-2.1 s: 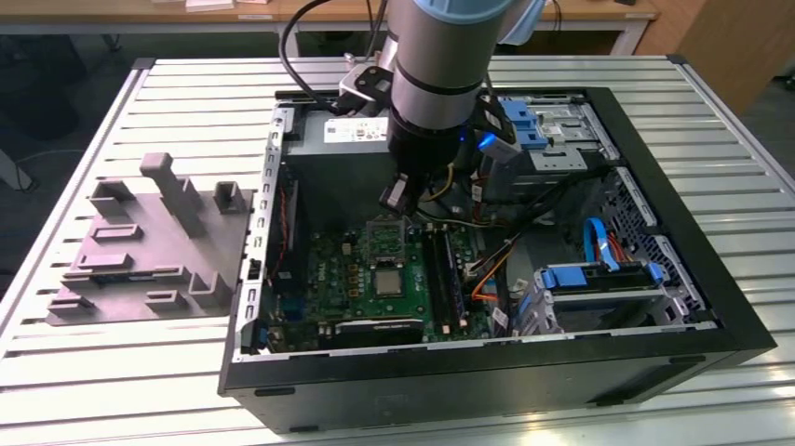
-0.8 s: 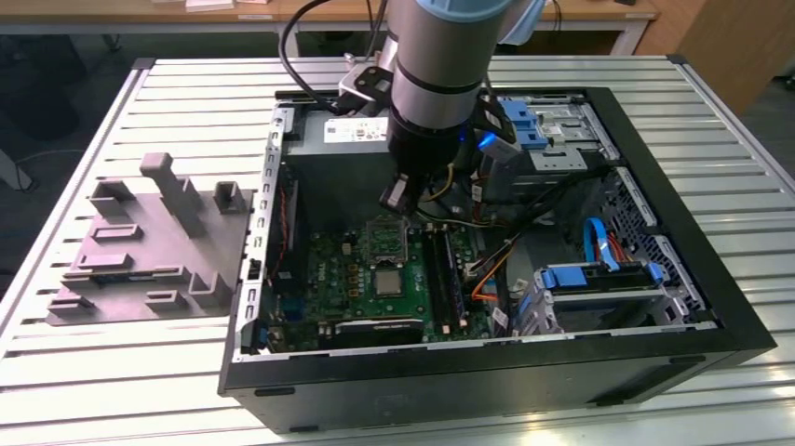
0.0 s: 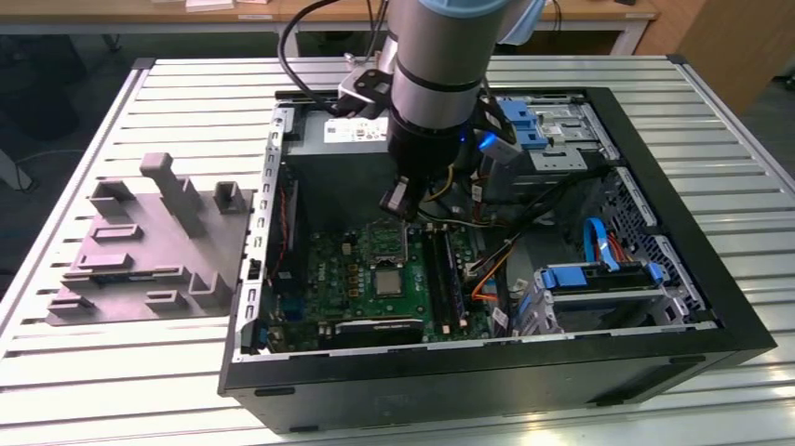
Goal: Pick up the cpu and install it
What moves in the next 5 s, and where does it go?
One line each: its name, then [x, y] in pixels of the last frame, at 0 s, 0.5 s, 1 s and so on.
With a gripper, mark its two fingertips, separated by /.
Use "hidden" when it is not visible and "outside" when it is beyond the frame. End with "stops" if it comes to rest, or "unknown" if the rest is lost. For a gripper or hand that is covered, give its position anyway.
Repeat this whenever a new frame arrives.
metal CPU socket retention frame: [386, 243] [386, 244] [386, 245] [386, 246] [386, 247] [386, 250] [386, 253] [387, 268] [388, 282] stops
gripper: [409, 219]/[409, 220] [409, 222]/[409, 222] [409, 224]/[409, 224] [409, 227]/[409, 227] [410, 230]/[409, 230] [410, 234]/[410, 234] [410, 239]/[410, 240] [411, 243]/[410, 243] [411, 249]/[411, 249] stops

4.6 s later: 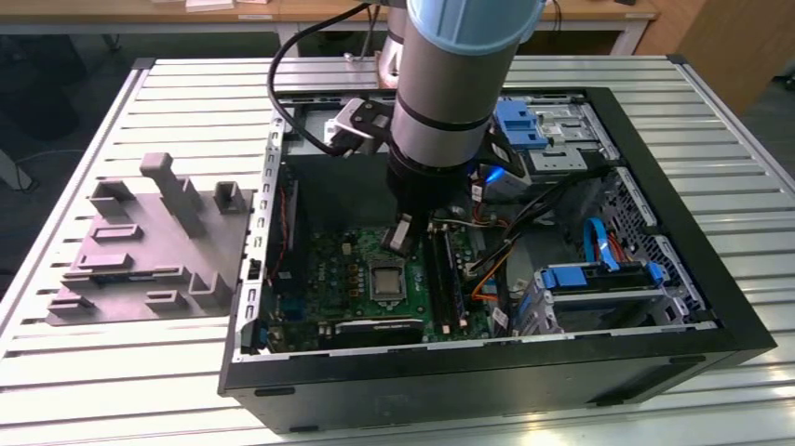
gripper: [410, 252]/[410, 252] [410, 252]/[410, 252] [410, 252]/[410, 252] [412, 252]/[412, 252] [416, 250]/[416, 251] [416, 246]/[415, 246] [419, 241]/[419, 241] [424, 235]/[424, 236] [425, 230]/[424, 231] stops

